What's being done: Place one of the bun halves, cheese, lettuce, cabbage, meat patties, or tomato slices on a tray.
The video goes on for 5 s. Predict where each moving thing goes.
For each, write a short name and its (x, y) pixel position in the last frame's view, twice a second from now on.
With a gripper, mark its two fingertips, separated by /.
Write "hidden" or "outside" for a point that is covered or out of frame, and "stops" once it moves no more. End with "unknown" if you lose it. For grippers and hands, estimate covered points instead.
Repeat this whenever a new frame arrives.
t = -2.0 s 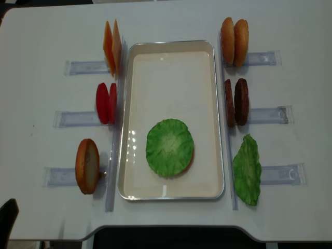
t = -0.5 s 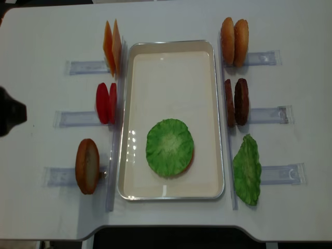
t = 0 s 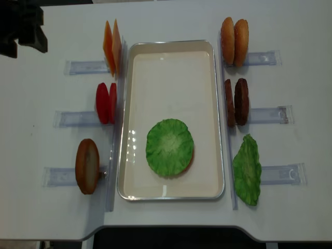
black robot gripper: (16, 58)/(46, 52) (25, 50)/(54, 46) (50, 50)/(78, 47) (80, 66)/(108, 65) (85, 93)/(113, 92) (89, 94)/(116, 93) (99, 97)/(125, 96) (107, 99)/(131, 96) (103, 90)/(128, 88) (104, 94)/(129, 93) (108, 100)/(129, 100)

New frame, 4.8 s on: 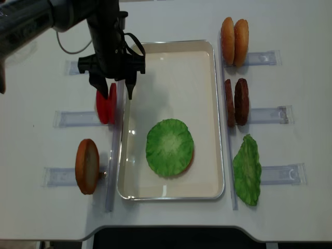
red tomato slice: (113, 103) (114, 104) (114, 104) (115, 102) (129, 99) (140, 95) (144, 95) (152, 93) (163, 109) (170, 120) (172, 129)
black robot gripper: (107, 100)/(130, 100) (111, 100)/(126, 100) (114, 100)/(122, 100) (116, 98)/(120, 98) (126, 93)/(130, 92) (134, 89)/(139, 87) (135, 90)/(141, 87) (141, 88)/(147, 85) (151, 103)/(156, 100) (158, 116)/(163, 113) (160, 125)/(165, 122)

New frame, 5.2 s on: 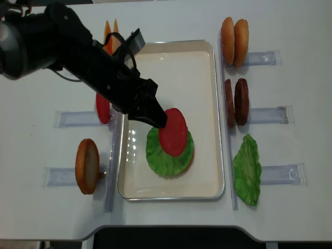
red tomato slice: (173, 132) (177, 133) (177, 138) (177, 141) (175, 141) (172, 144) (170, 146) stops
black robot gripper: (161, 128)/(165, 125) (165, 130)/(170, 127) (165, 133)/(170, 130) (165, 136)/(170, 133) (163, 137)/(168, 133) (155, 138)/(166, 134) (139, 132)/(155, 129) (105, 110)/(125, 110) (69, 91)/(92, 91) (34, 88)/(57, 87) (20, 90)/(44, 88)

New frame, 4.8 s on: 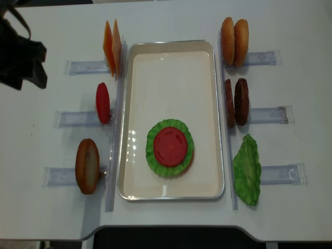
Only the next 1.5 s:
black robot gripper: (20, 90)/(44, 88) outside (10, 200)/(21, 196) (22, 197)/(26, 197)

